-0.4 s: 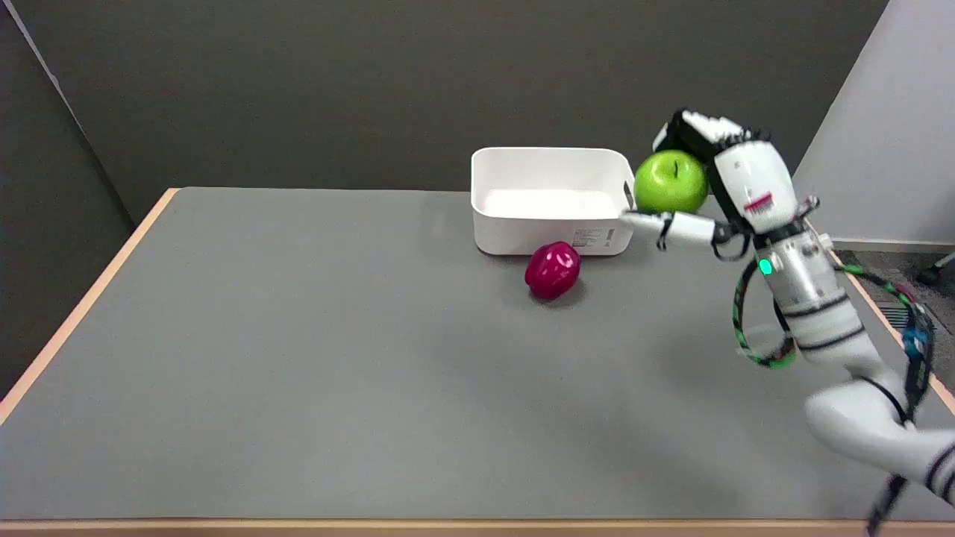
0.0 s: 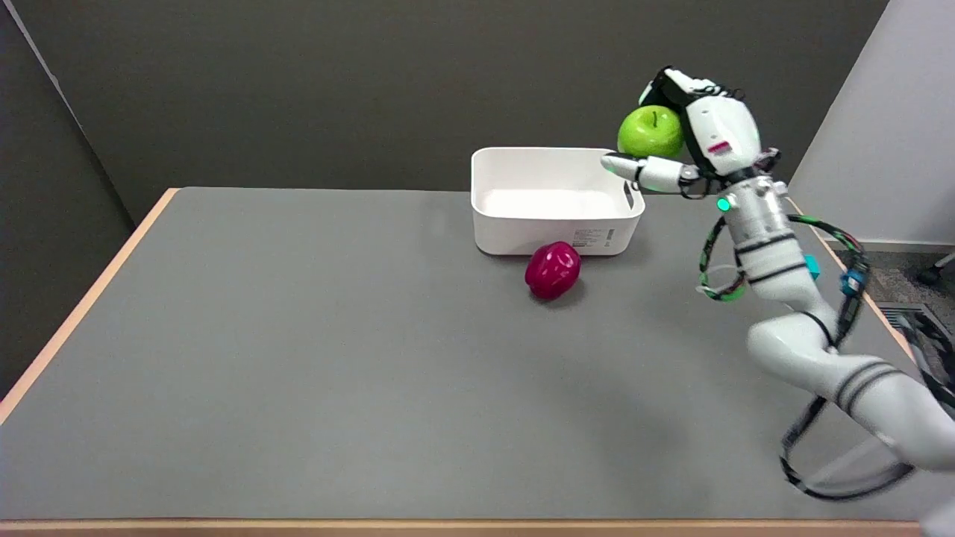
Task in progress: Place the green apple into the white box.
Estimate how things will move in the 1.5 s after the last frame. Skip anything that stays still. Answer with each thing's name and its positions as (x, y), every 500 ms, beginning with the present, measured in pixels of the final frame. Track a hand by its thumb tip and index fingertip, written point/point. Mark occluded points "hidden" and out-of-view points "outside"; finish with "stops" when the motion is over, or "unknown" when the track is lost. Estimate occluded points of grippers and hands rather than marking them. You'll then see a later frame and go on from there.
green apple: (651, 134) (609, 139) (556, 168) (524, 185)
white robot hand: (604, 161)/(642, 104) (570, 155)/(604, 115) (551, 143)/(578, 97) (540, 136)/(563, 87)

